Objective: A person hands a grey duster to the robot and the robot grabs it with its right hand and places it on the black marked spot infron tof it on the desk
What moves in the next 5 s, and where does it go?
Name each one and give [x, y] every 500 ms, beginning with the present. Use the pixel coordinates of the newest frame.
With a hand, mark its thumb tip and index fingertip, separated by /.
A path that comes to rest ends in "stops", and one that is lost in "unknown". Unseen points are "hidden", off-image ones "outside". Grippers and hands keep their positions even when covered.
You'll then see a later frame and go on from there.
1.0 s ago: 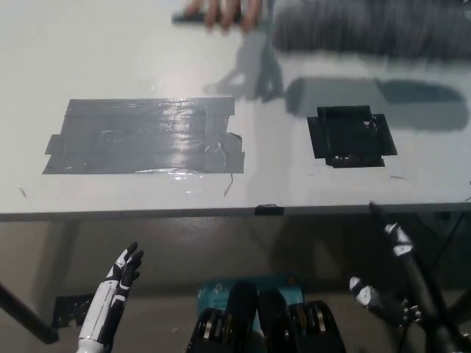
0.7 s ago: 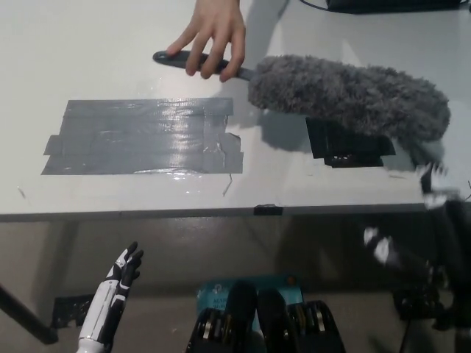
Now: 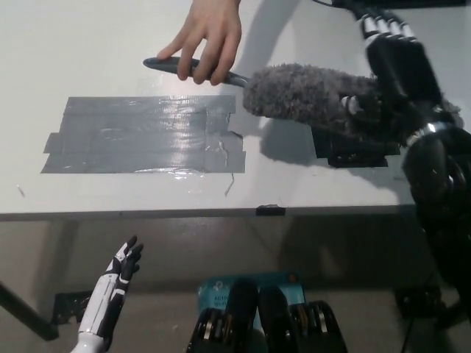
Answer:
grey fluffy duster: [321, 95] [304, 116] [329, 87] [328, 94] [320, 110] [313, 112] [321, 79] [330, 22] [333, 104] [331, 139] [334, 162]
left robot hand: [138, 267]/[135, 237] [139, 264]/[136, 233] [141, 263]/[139, 232] [143, 262]/[140, 231] [146, 263]/[141, 231] [150, 268]/[141, 232] [151, 271]/[141, 232] [148, 270]/[139, 232] [149, 272]/[140, 232] [151, 275]/[140, 233] [151, 276]/[140, 235]
right robot hand: [344, 101]/[339, 3] [334, 125]/[316, 61] [347, 137]/[327, 42] [352, 150]/[336, 66] [352, 159]/[343, 101] [349, 154]/[335, 95] [355, 113]/[340, 47] [381, 50]/[355, 4] [361, 115]/[327, 65] [359, 166]/[337, 120] [361, 196]/[331, 134]
human hand: [159, 57]/[183, 78] [156, 48]/[180, 75] [171, 39]/[194, 61] [176, 32]/[200, 57] [181, 40]/[205, 67] [171, 53]/[195, 78] outside outside outside outside outside

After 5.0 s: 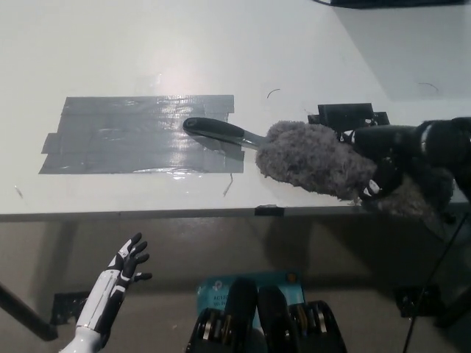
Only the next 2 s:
left robot hand: [151, 276]/[140, 235] [151, 276]/[141, 234] [149, 272]/[141, 233] [143, 277]/[143, 247] [141, 301]/[141, 270]
right robot hand: [361, 199]/[331, 137] [375, 169]/[337, 105] [419, 158]/[380, 90] [341, 306]/[369, 191] [315, 341]/[351, 257]

